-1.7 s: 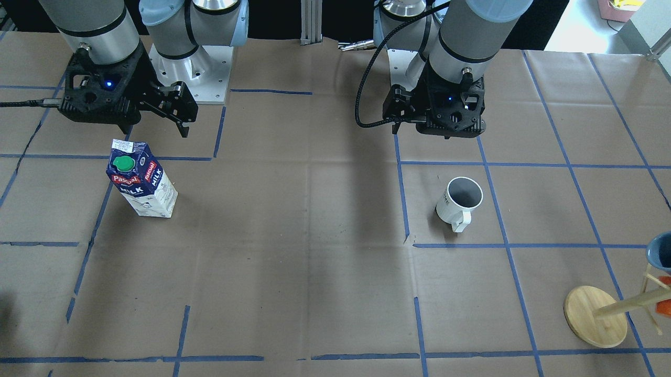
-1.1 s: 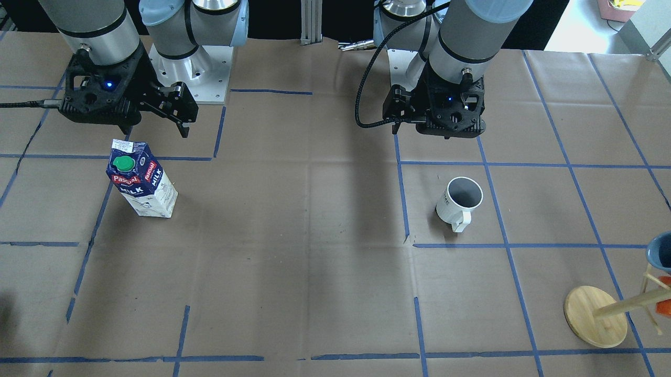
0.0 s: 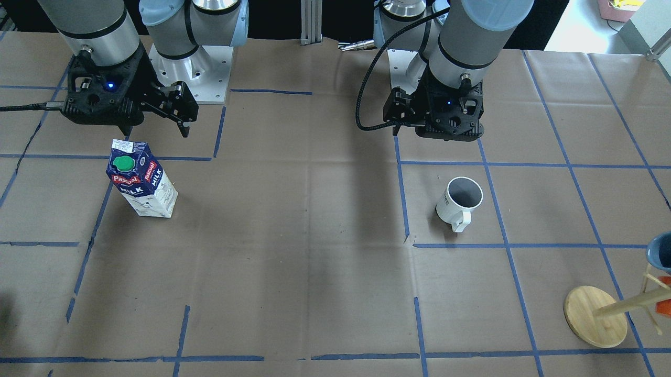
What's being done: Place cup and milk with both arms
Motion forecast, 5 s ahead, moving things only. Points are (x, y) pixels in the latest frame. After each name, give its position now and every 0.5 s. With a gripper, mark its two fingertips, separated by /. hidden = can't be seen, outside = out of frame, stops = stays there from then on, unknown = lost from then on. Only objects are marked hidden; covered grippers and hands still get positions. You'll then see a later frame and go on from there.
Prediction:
white mug: (459, 203) (459, 203) (459, 203) (459, 203) (459, 203) (458, 203) (460, 206) (456, 215) (408, 244) (360, 273) (327, 296)
robot's left gripper: (445, 138)/(399, 134) (480, 158)/(436, 153) (493, 189)/(453, 185) (502, 197)/(466, 193) (499, 200)/(465, 196) (488, 200)/(467, 199) (479, 201)/(472, 200) (482, 206)/(480, 206) (426, 239)/(425, 238) (365, 287)/(363, 286) (351, 300)/(350, 299)

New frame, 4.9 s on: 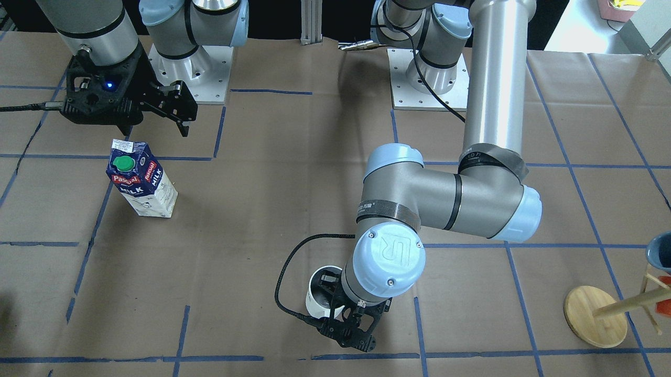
white mug: (326, 293) (328, 303) (329, 310) stops
blue and white milk carton: (143, 181) (143, 181) (143, 181) (143, 181) (143, 181) (143, 181) (143, 182) (143, 183) (144, 184) (128, 186) (149, 220)
robot's left gripper: (351, 297)/(350, 297) (352, 307)/(351, 306) (362, 309)/(347, 303) (406, 260)/(360, 244) (453, 154)/(400, 142) (469, 101)/(421, 93) stops
robot's right gripper: (184, 133)/(130, 131) (179, 134)/(125, 133) (156, 136)/(101, 137) (126, 134)/(73, 136) (130, 144)/(80, 146) (144, 153)/(98, 154) (151, 163)/(107, 162) (150, 169)/(108, 168) (139, 174)/(118, 173) (123, 174)/(103, 173) (113, 186)/(91, 185)

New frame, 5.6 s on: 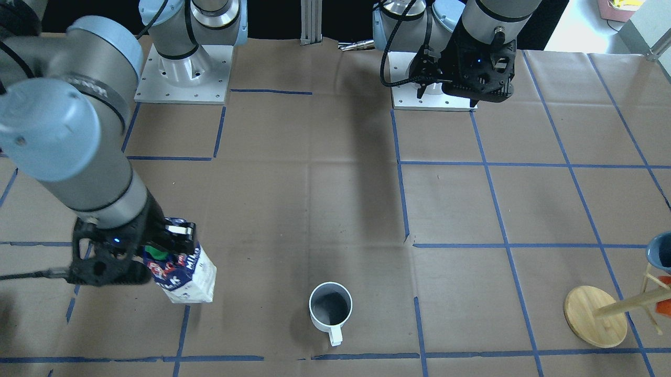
blue and white milk carton: (180, 265) (228, 280) (275, 294) stops
robot's right gripper: (176, 256)/(152, 256) (261, 302)/(239, 301) (280, 300)/(259, 298) (284, 300)/(263, 298) (287, 302)/(259, 299) (296, 301)/(243, 298) (267, 250)/(208, 250) (201, 179)/(143, 180) (182, 140)/(128, 137) (190, 133)/(138, 128) (192, 132)/(140, 127)

